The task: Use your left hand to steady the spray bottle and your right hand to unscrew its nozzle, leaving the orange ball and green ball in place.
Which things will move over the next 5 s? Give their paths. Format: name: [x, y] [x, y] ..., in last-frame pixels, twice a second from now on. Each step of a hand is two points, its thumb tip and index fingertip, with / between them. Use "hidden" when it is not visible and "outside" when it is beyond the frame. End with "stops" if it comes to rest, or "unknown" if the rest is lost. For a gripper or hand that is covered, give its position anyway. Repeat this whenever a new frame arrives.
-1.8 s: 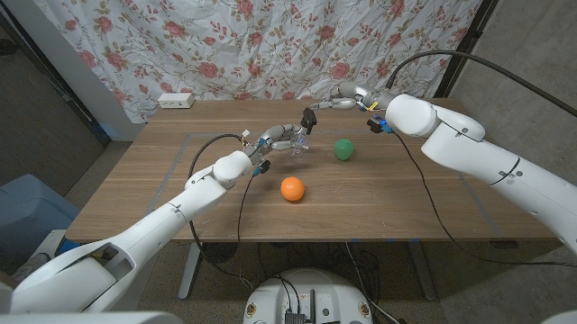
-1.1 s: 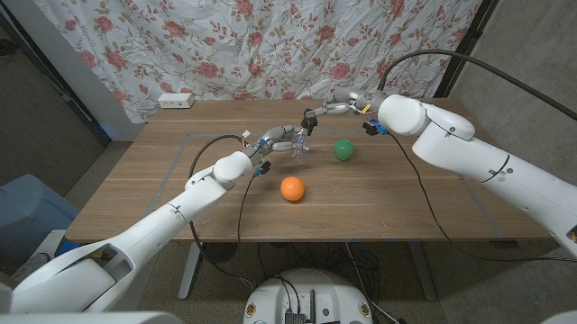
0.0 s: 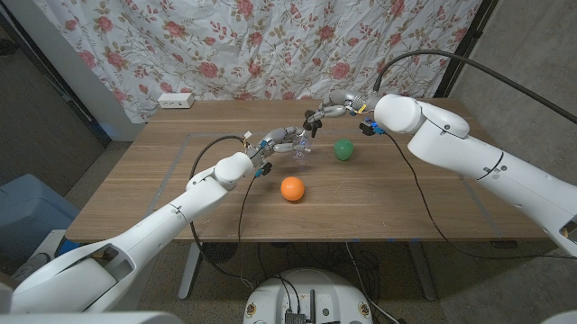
right robot hand: [307, 121]/[314, 112] [309, 121]/[313, 112] [312, 121]/[311, 111] [315, 121]/[310, 111] [319, 121]/[309, 112] [318, 117]/[310, 113] [317, 114]/[311, 111] [319, 109]/[312, 107] [321, 102]/[314, 102] [320, 99]/[319, 99] [320, 96]/[325, 101]

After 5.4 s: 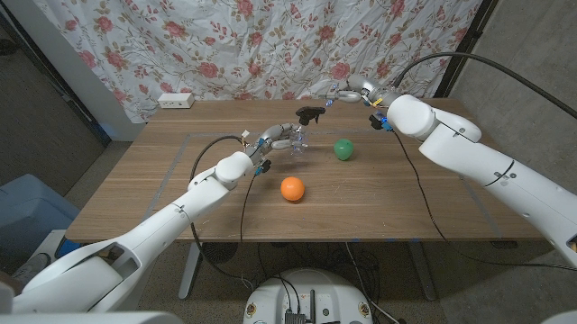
right robot hand: [319, 96]/[327, 104] [316, 99]/[326, 110] [313, 102]/[325, 112] [309, 100]/[322, 112] [305, 98]/[319, 112] [302, 98]/[318, 111] [300, 99]/[317, 111] [301, 103]/[316, 112] [303, 109]/[316, 113] [305, 114]/[315, 113] [306, 116]/[314, 112]

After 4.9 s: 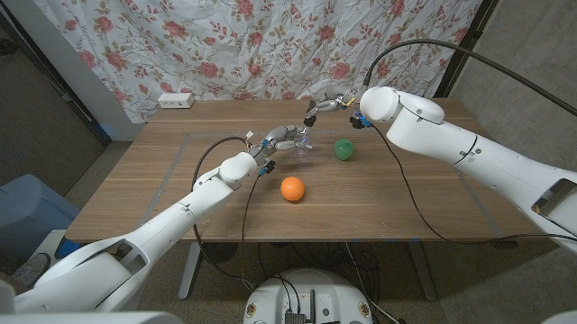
right robot hand: [306, 116]/[315, 112] [309, 118]/[314, 108] [311, 119]/[313, 104] stops

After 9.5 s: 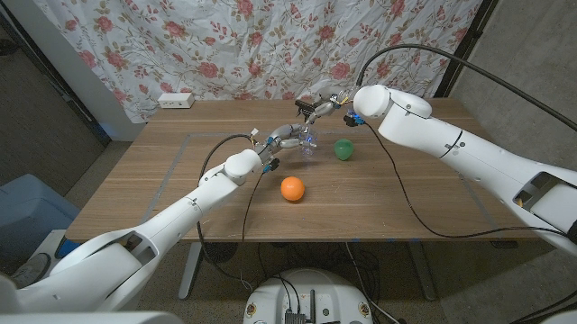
black spray nozzle with tube: [307, 111] [307, 108] [308, 105] [309, 102] [310, 97] [312, 94] [315, 89] [317, 85] [320, 79] [324, 73] [333, 73]
right robot hand: [307, 123]/[310, 106] [307, 120]/[308, 102] [308, 117]/[306, 98] [308, 113]/[302, 94] [310, 109]/[300, 92] [312, 105]/[302, 89] [314, 101]/[305, 86] [315, 95]/[307, 81] [316, 90]/[310, 76] [321, 85]/[316, 70] [329, 83]/[325, 69]

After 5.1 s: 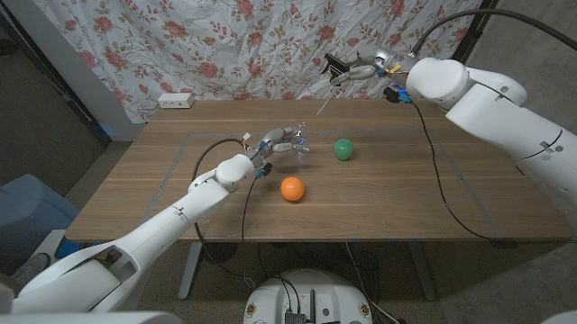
clear plastic bottle: [300, 141] [291, 142] [285, 143] [280, 143] [278, 145] stops
black spray nozzle with tube: [334, 73] [348, 77] [357, 80] [365, 84] [373, 88] [376, 91] [378, 93] [380, 95] stops
left robot hand: [308, 149]/[302, 134] [299, 148]/[293, 133] [294, 146]/[287, 133] [289, 145]/[282, 133] [286, 147]/[280, 135] [287, 150]/[279, 137] stops
right robot hand: [331, 83]/[327, 69] [344, 87]/[341, 73] [353, 90]/[350, 76] [360, 93]/[359, 79] [366, 96]/[366, 84] [370, 99]/[371, 87] [372, 101]/[373, 89] [373, 103]/[375, 92] stops

